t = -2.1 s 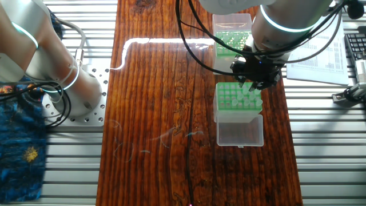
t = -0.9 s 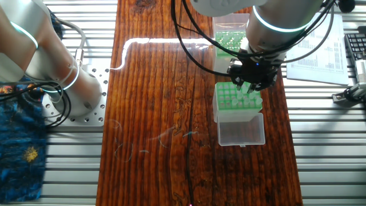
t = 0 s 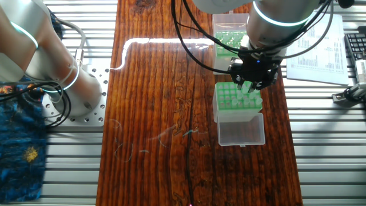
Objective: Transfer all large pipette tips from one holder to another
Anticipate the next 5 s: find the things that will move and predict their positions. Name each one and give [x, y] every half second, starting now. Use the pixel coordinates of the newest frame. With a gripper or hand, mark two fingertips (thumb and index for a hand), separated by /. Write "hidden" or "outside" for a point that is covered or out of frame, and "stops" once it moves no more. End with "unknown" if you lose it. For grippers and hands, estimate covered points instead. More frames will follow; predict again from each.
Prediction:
large translucent pipette tip: [242, 97] [243, 96] [244, 96] [245, 96] [246, 96] [248, 93] [253, 81] [246, 98] stops
gripper: [241, 88]/[248, 90] [243, 89]/[246, 89] [246, 89]/[249, 89] [248, 87]/[251, 88] [250, 84]/[253, 85] [253, 80]/[255, 80] [257, 69]/[260, 69] [261, 55]/[261, 55] [262, 59]/[262, 59] [259, 72]/[264, 75] [254, 80]/[260, 84]

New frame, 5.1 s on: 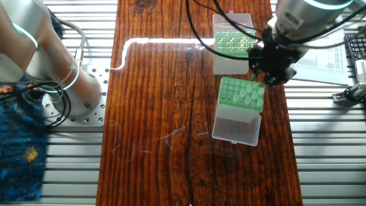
gripper: [254, 80]/[259, 85] [249, 81]/[252, 86] [247, 81]/[250, 87] [247, 82]/[250, 88] [249, 84]/[252, 90] [248, 85]/[251, 91] [247, 86]/[251, 91] [247, 86]/[251, 92] [247, 87]/[251, 92] [248, 89]/[250, 91] [248, 85]/[249, 88]

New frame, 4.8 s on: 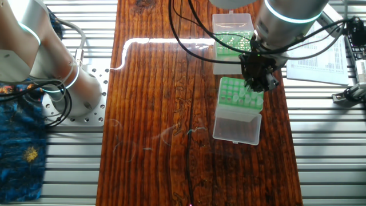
large translucent pipette tip: [245, 97] [246, 94] [248, 90] [249, 83] [249, 74] [248, 62] [247, 50] [245, 38] [245, 33] [246, 33] [252, 29]
gripper: [247, 87]/[249, 89] [248, 85]/[250, 87] [251, 79]/[253, 82] [251, 71]/[253, 73] [249, 60]/[252, 62] [249, 42]/[251, 45] [241, 31]/[243, 33] [243, 23]/[246, 25] [245, 21]/[247, 23] [244, 21]/[246, 23] [256, 11]/[258, 13]

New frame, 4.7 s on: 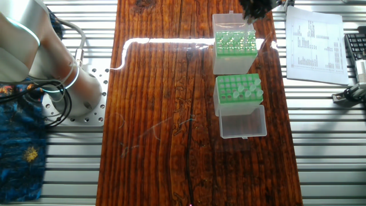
large translucent pipette tip: [246, 33] [255, 27] [258, 25] [256, 23] [255, 23] [253, 24] [252, 25] [252, 26] [254, 27] [248, 46] [248, 46]
gripper: [246, 19]/[249, 21] [259, 12]/[261, 14] [260, 10]/[262, 12] [258, 8]/[260, 10] [256, 10]/[258, 12] [255, 9]/[257, 12] [253, 10]/[255, 13] [254, 15]/[256, 17] [255, 17]/[257, 19] [253, 17]/[258, 22] [253, 18]/[257, 23]

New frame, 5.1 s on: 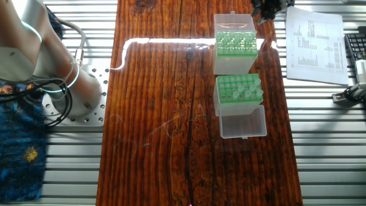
clear tip box with green rack: [240, 105] [240, 105] [241, 106] [245, 134] [244, 140] stops
human hand: outside [276, 131]/[268, 128] [264, 124]/[249, 122] [271, 153]/[252, 146] [269, 161]/[251, 152] outside outside outside outside outside outside
gripper: [253, 18]/[257, 23] [253, 19]/[258, 24] [252, 21]/[256, 25] [251, 22]/[255, 27] [249, 24]/[254, 29] [249, 25]/[254, 29] [249, 43]/[250, 44] [252, 56]/[253, 58] [254, 68]/[257, 74] [253, 69]/[256, 75] [255, 71]/[258, 77]

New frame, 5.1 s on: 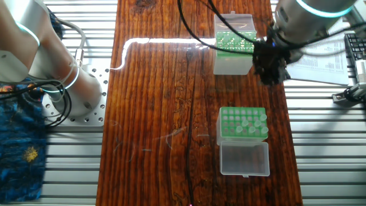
gripper: [257, 80]/[260, 86] [260, 93]/[264, 99] [269, 106]/[274, 111] [267, 112]/[272, 117] [265, 113]/[270, 118] [262, 114]/[267, 119] [262, 114]/[267, 119] [260, 114]/[265, 119] stops

